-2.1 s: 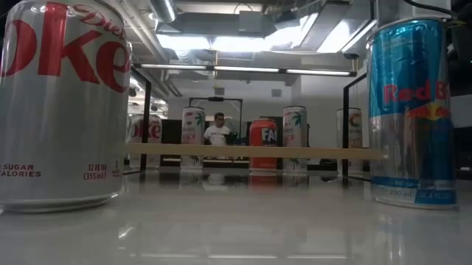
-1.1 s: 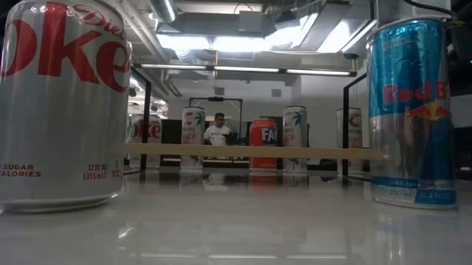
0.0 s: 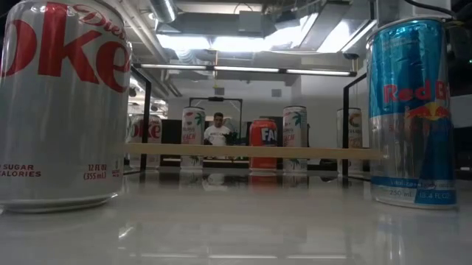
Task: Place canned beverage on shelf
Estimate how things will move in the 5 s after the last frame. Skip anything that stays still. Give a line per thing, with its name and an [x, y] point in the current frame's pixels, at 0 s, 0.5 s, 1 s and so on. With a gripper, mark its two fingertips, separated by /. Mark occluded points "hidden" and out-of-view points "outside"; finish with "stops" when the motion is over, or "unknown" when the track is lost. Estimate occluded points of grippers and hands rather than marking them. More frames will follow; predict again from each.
white Celsius can with orange lettering: [350, 141] [350, 141] [350, 141] [350, 141] [350, 141] [350, 141] [350, 141] [350, 141] [349, 141] [345, 134] [334, 108]
robot's right gripper: [367, 82]/[367, 83] [370, 62]/[361, 82] [374, 43]/[361, 71] [368, 16]/[368, 43] [344, 29]/[360, 38] [332, 71]/[352, 75] [329, 102]/[351, 105] [334, 116]/[358, 118] [334, 124]/[356, 125] [337, 123]/[353, 124] [327, 92]/[342, 96]

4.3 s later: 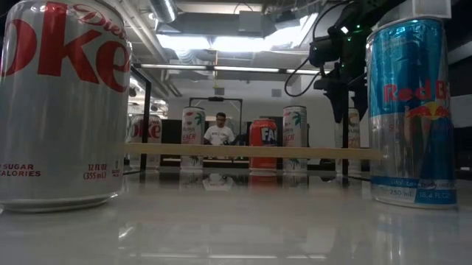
white Celsius can with orange lettering: [347, 141] [341, 124] [324, 85] [320, 69] [320, 69] [319, 88] [320, 99] [322, 105] stops
robot's right gripper: [337, 124]/[353, 125] [331, 109]/[347, 112] [317, 66]/[333, 74] [316, 47]/[332, 57] [314, 42]/[332, 53] [308, 68]/[327, 74] [308, 76]/[327, 80] [311, 86]/[330, 90] [308, 86]/[331, 91] stops

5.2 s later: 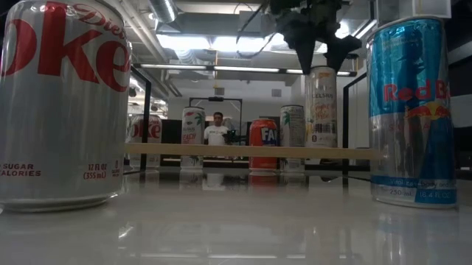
robot's left gripper: [126, 65]/[126, 65] [126, 65]/[126, 65] [125, 36]/[125, 36] outside [121, 12]/outside [154, 3]/outside [198, 12]/[206, 2] [207, 37]/[214, 29] [205, 42]/[213, 35] stops
robot's right gripper: [306, 75]/[329, 82] [293, 60]/[314, 70] [276, 61]/[290, 71] [276, 62]/[291, 72] [276, 62]/[291, 72] [277, 63]/[291, 72] [282, 69]/[294, 76] [279, 85]/[289, 92] [282, 103]/[293, 107] [283, 105]/[293, 108] [284, 115]/[293, 117]

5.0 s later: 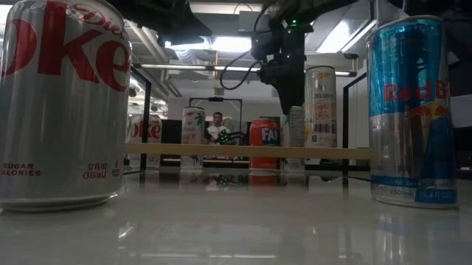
white Celsius can with palm trees: [292, 139] [293, 139] [294, 139] [297, 132] [280, 103] [268, 87] [260, 71] [265, 65] [286, 95] stops
orange Fanta can: [263, 146] [263, 146] [263, 146] [261, 146] [249, 145] [244, 145] stops
robot's left gripper: [205, 43]/[213, 36] [205, 43]/[212, 36] [205, 43]/[212, 36] [205, 43]/[212, 36] [205, 43]/[212, 36] [205, 43]/[212, 36] [206, 42]/[213, 35] [211, 44]/[211, 33] [213, 30]/[207, 15] stops
robot's right gripper: [284, 115]/[293, 117] [287, 118]/[296, 120] [289, 118]/[296, 120] [293, 113]/[300, 115] [278, 81]/[286, 86] [270, 62]/[276, 68] [266, 42]/[267, 53] [277, 31]/[267, 47] [293, 62]/[281, 75] [291, 62]/[277, 77] [291, 63]/[277, 77]

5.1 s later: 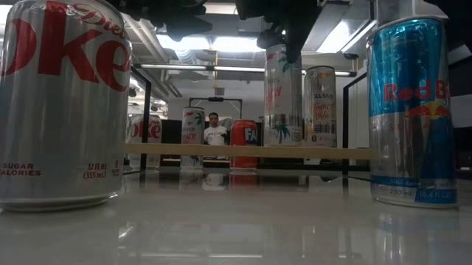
robot's left gripper: [213, 28]/[207, 13] [213, 28]/[207, 13] [213, 28]/[207, 13] [213, 28]/[207, 13] [216, 22]/[210, 6] [245, 3]/outside [290, 9]/outside [288, 47]/[282, 32] [286, 52]/[282, 39] stops
robot's right gripper: [290, 63]/[277, 77] [284, 63]/[271, 77] [284, 63]/[271, 77] [287, 61]/[270, 79] [286, 40]/[271, 60] outside/[284, 19] outside/[314, 14] [333, 3]/[322, 28] stops

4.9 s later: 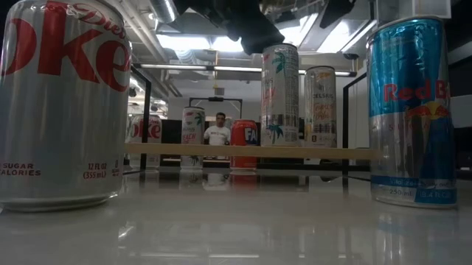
robot's left gripper: [286, 54]/[284, 42] [286, 57]/[284, 43] [286, 57]/[284, 42] [288, 52]/[285, 35] [284, 57]/[280, 40] [286, 56]/[283, 40] [284, 59]/[282, 46] [281, 63]/[280, 47] [282, 72]/[281, 57] [287, 78]/[289, 67] [284, 77]/[293, 68]

